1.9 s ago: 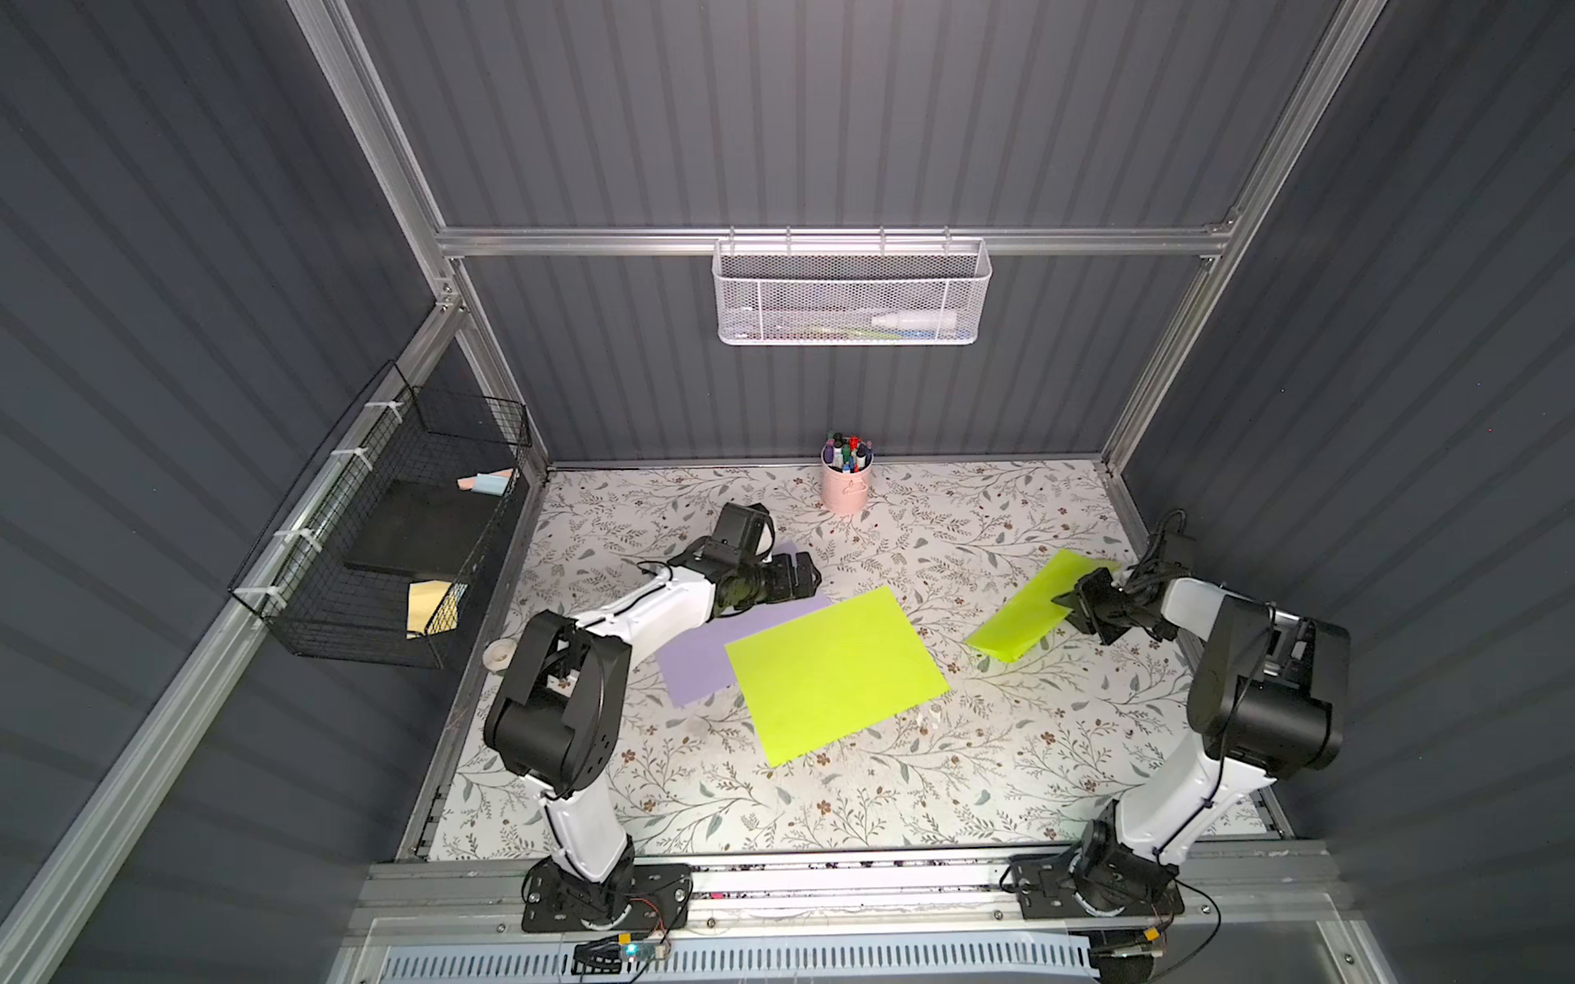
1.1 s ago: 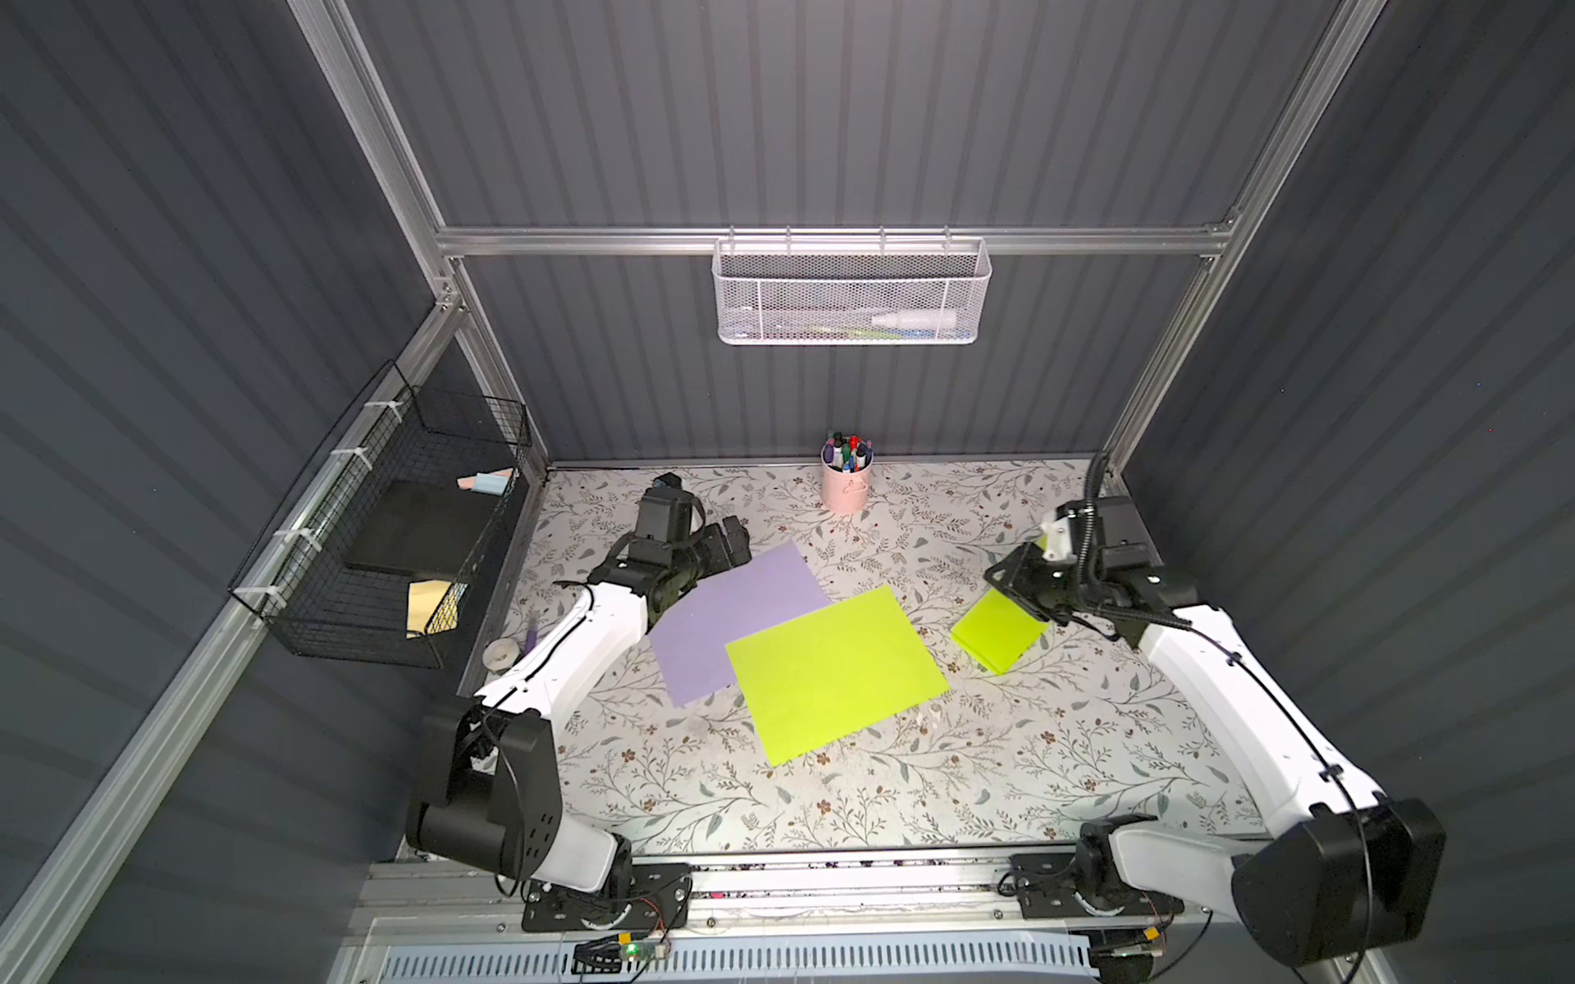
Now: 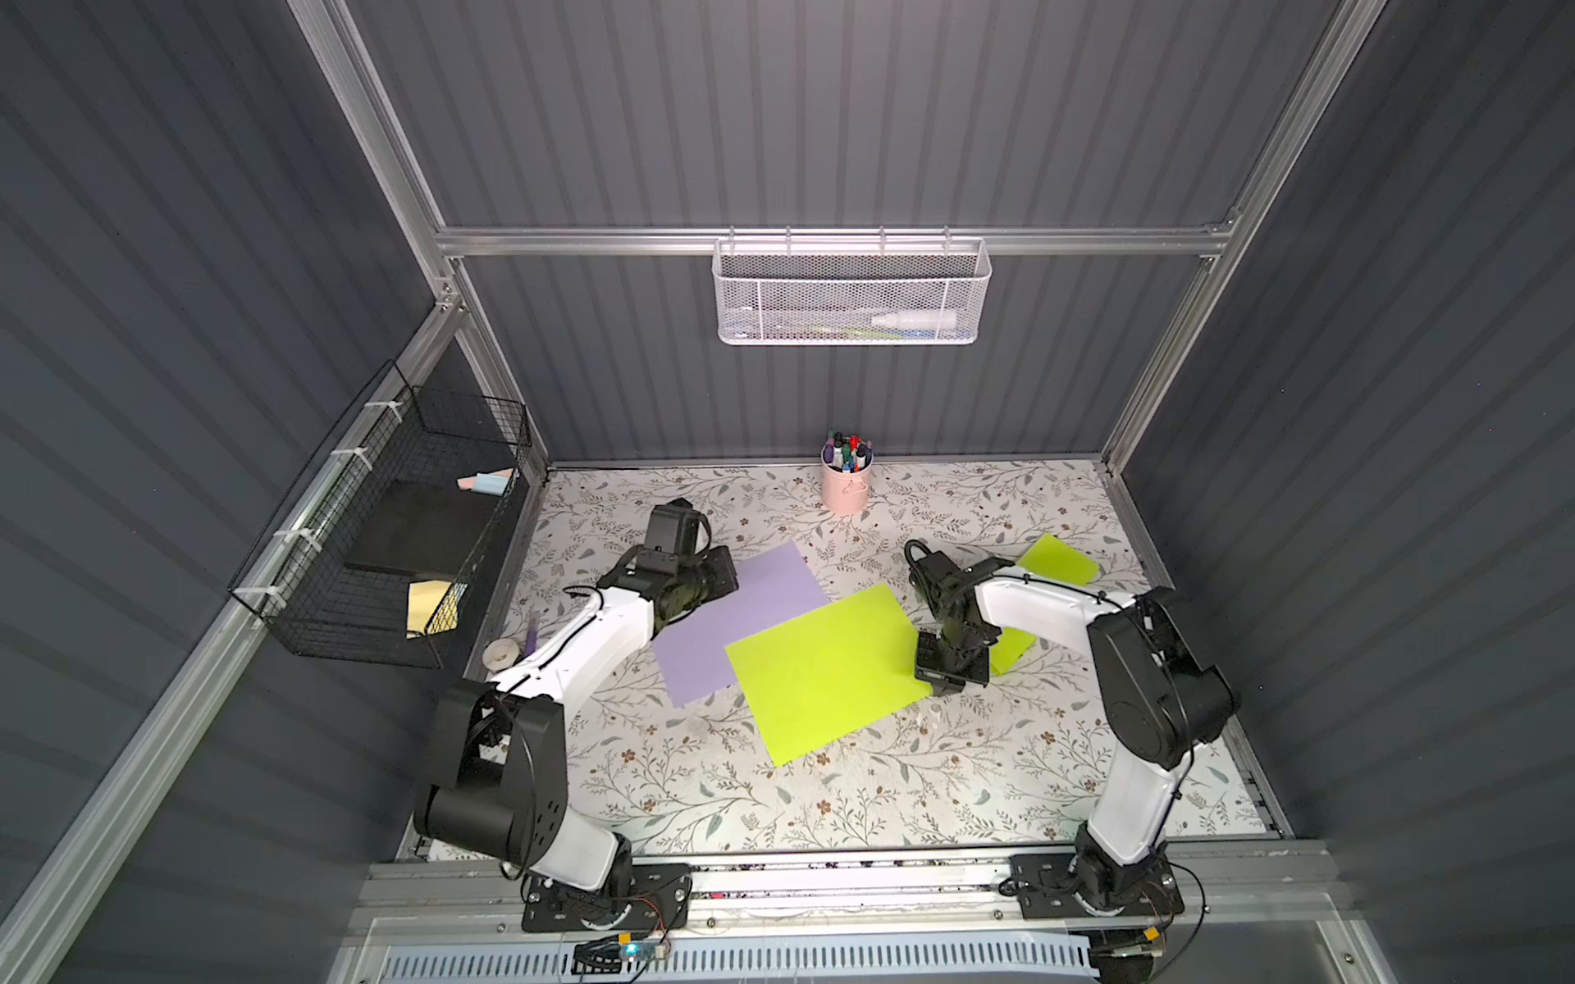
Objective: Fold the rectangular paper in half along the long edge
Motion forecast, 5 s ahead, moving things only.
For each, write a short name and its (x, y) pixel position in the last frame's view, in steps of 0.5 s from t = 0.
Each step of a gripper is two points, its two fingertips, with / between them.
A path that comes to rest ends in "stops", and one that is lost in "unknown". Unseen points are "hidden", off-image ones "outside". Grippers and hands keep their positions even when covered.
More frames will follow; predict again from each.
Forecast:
left gripper: (736, 588)/(731, 568) (743, 613)/(743, 598) (743, 613)/(743, 598) (745, 611)/(745, 596) (752, 613)/(752, 599) (776, 626)/(777, 611) (799, 638)/(801, 623) (807, 643)/(809, 628) stops
right gripper: (918, 674)/(935, 691) (903, 593)/(918, 603) (810, 645)/(819, 654) (848, 686)/(858, 700) (879, 712)/(891, 729) (889, 696)/(908, 712) (899, 681)/(926, 696) (881, 664)/(912, 680) (859, 647)/(893, 664) (856, 625)/(885, 640) (869, 634)/(896, 649)

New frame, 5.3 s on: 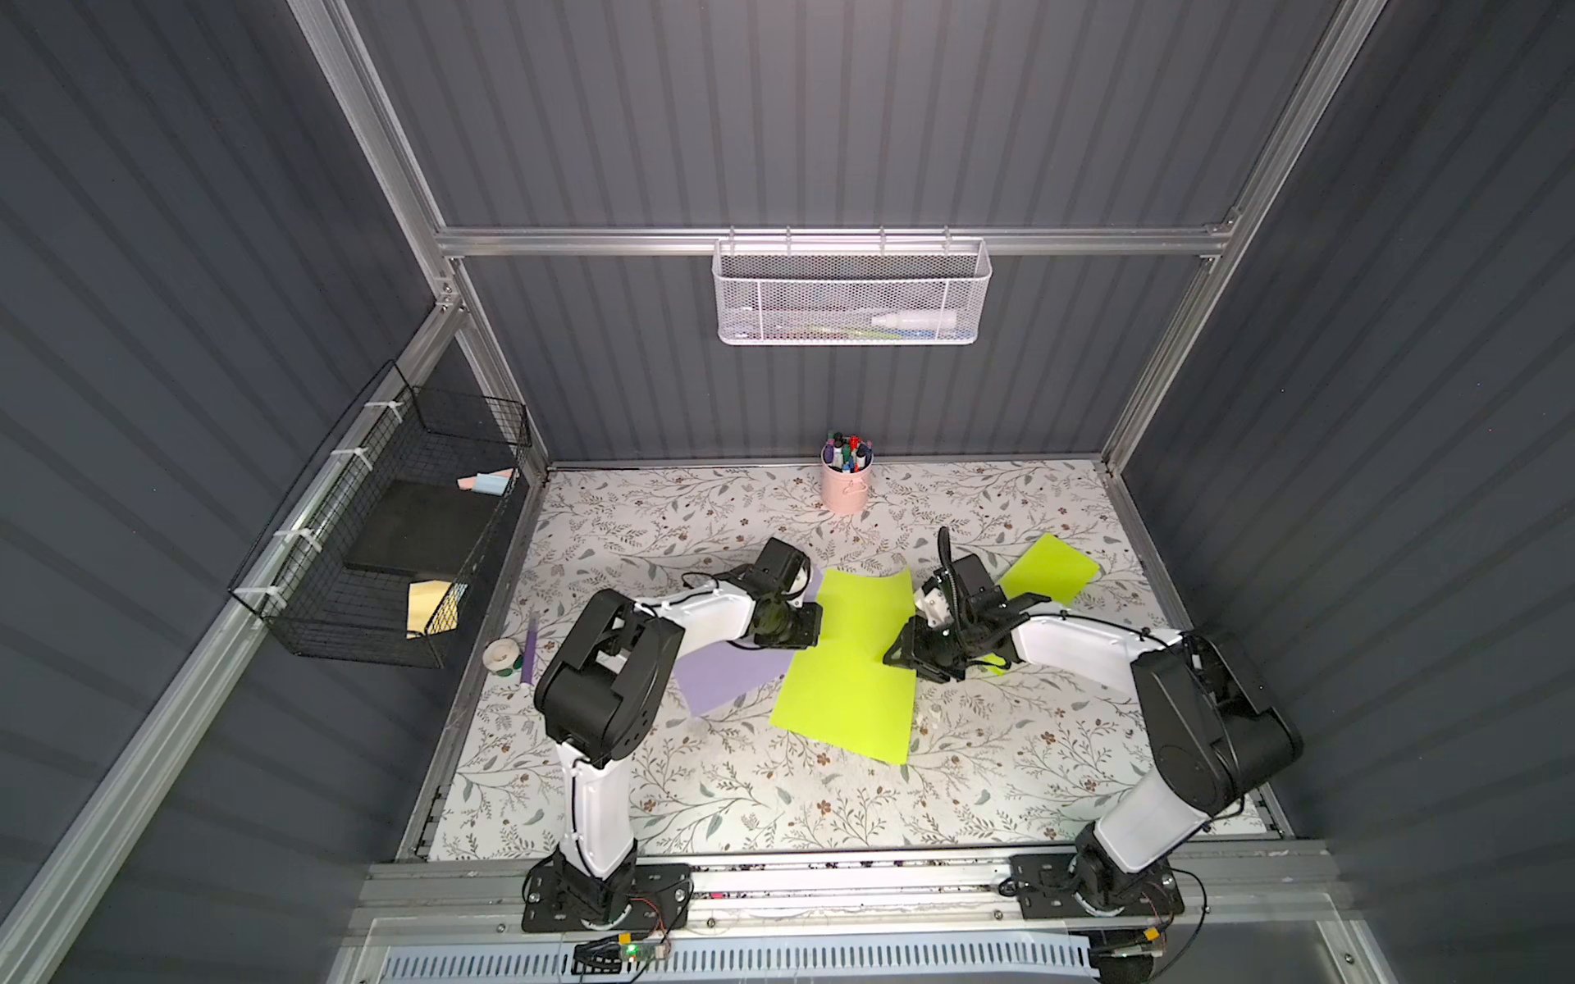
right gripper: (883, 659)/(913, 674) (901, 667)/(918, 679) (909, 661)/(922, 671) (916, 655)/(927, 663) (923, 664)/(930, 669) (923, 662)/(930, 667) (920, 654)/(928, 659) (898, 647)/(906, 654) (886, 630)/(893, 637) (858, 637)/(865, 645) (829, 645)/(837, 652)

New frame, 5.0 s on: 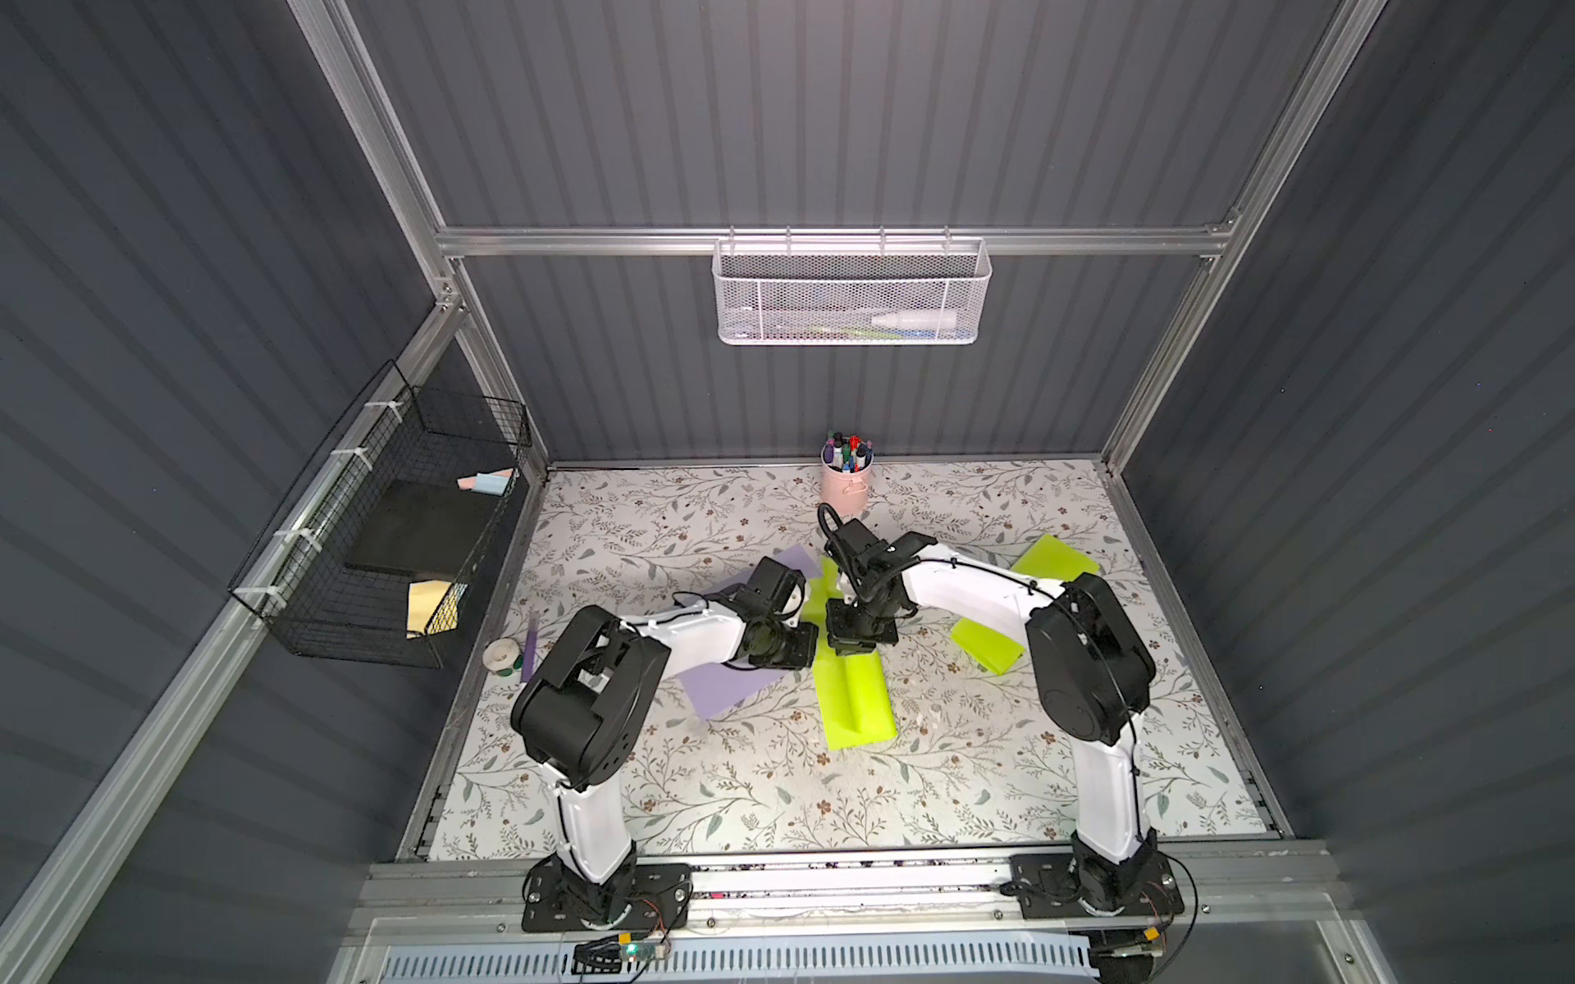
right gripper: (829, 645)/(837, 652) (819, 652)/(827, 659) (819, 652)/(826, 659) (817, 652)/(824, 659) (817, 652)/(824, 659) (822, 660)/(829, 667) (824, 669)/(832, 676) (824, 672)/(832, 679) (827, 676)/(835, 682) (831, 676)/(838, 681) (845, 673)/(852, 677)

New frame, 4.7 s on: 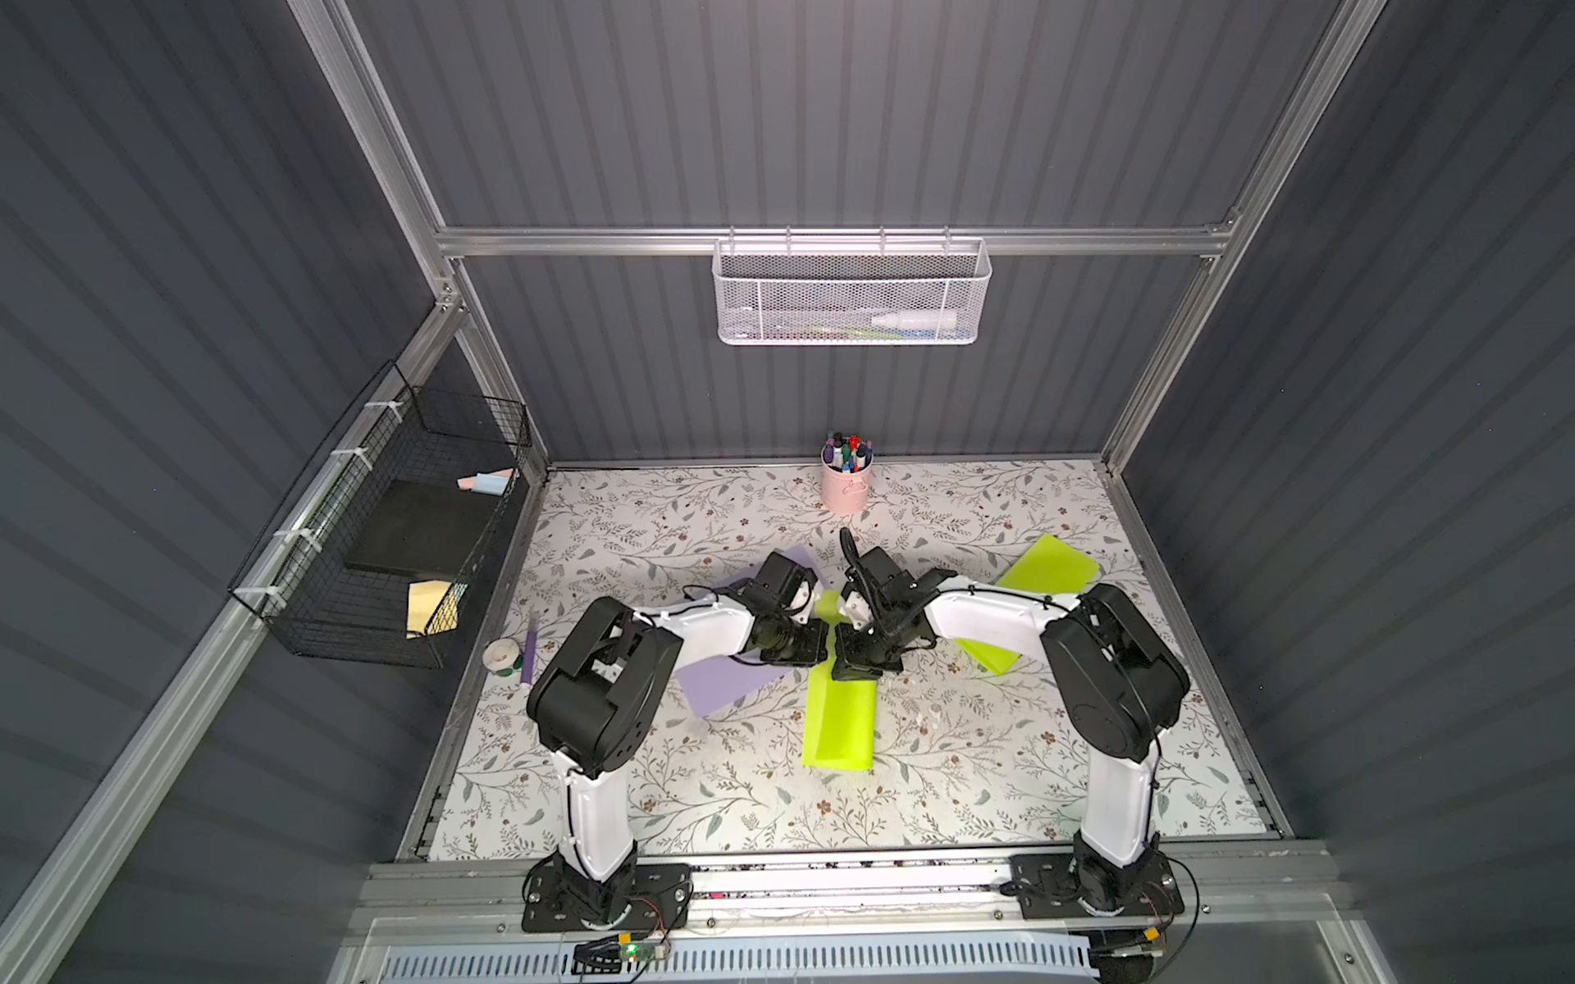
large lime green paper sheet: (842, 679) (847, 681) (862, 680) (871, 679) (871, 677) (876, 675) (877, 674) (874, 674) (869, 669) (854, 669) (851, 669)
right gripper: (832, 674)/(839, 679) (854, 672)/(861, 676) (886, 675)/(895, 681) (914, 680)/(924, 688) (923, 681)/(933, 688) (926, 672)/(934, 679) (925, 665)/(933, 672) (921, 662)/(929, 670) (906, 649)/(913, 654) (851, 654)/(859, 659) (834, 659)/(842, 664)

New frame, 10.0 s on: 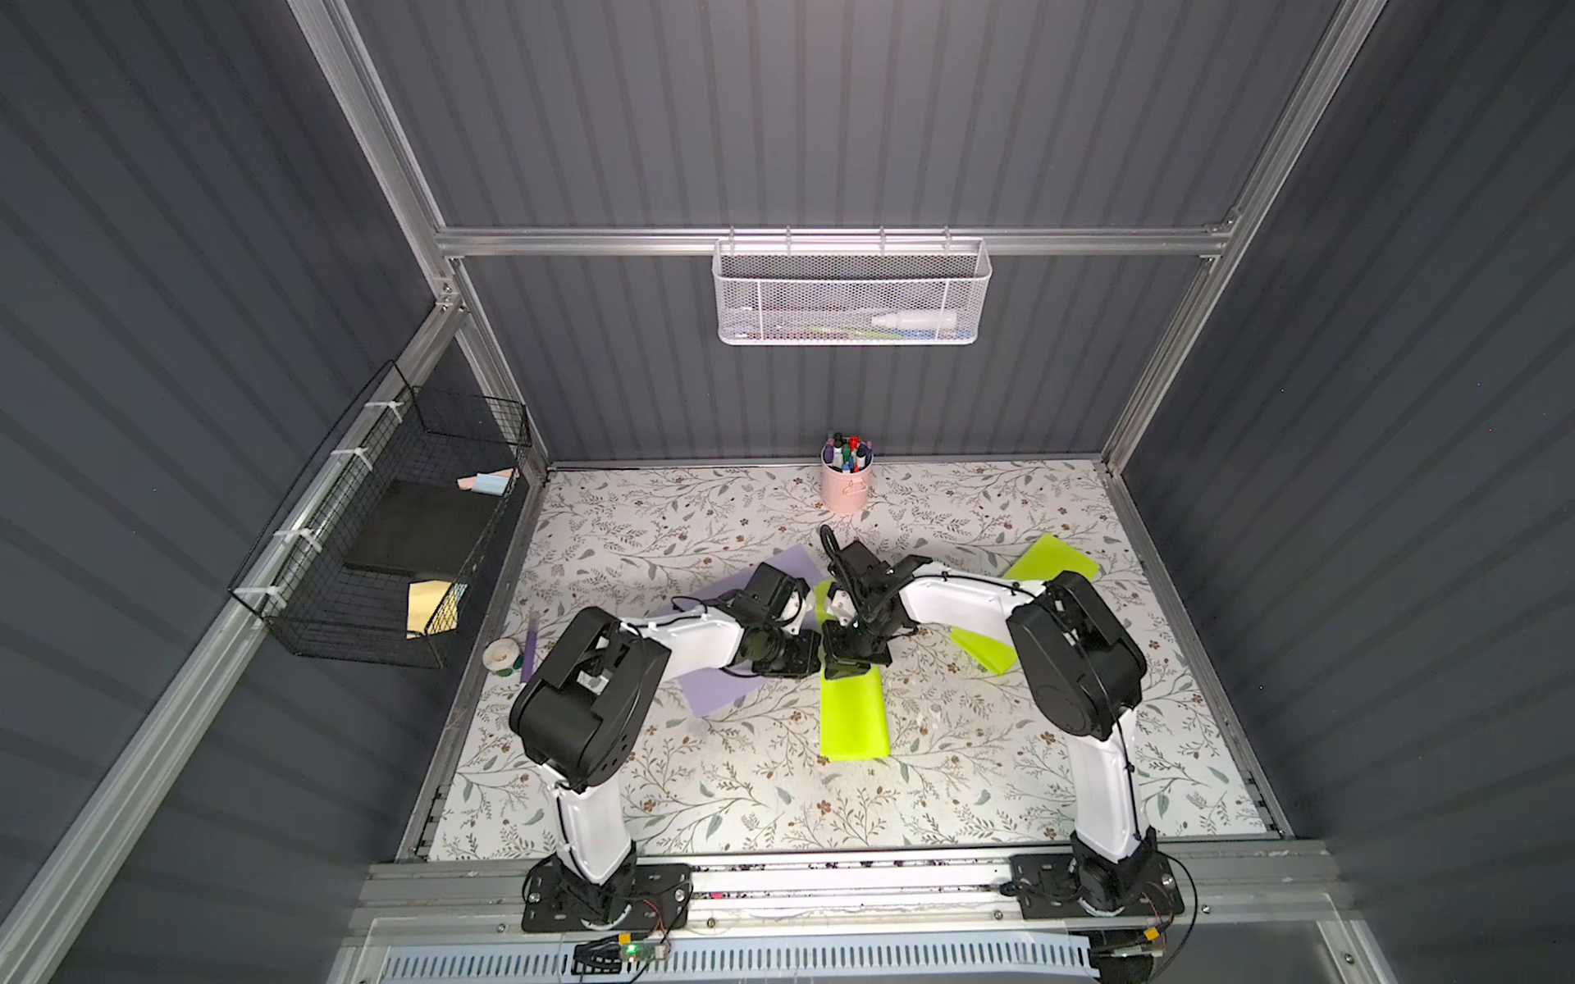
right gripper: (824, 672)/(832, 676) (825, 672)/(833, 677) (828, 673)/(835, 678) (836, 659)/(851, 666) (852, 653)/(883, 663) (856, 672)/(893, 683) (855, 674)/(885, 682) (855, 679)/(882, 685) stops

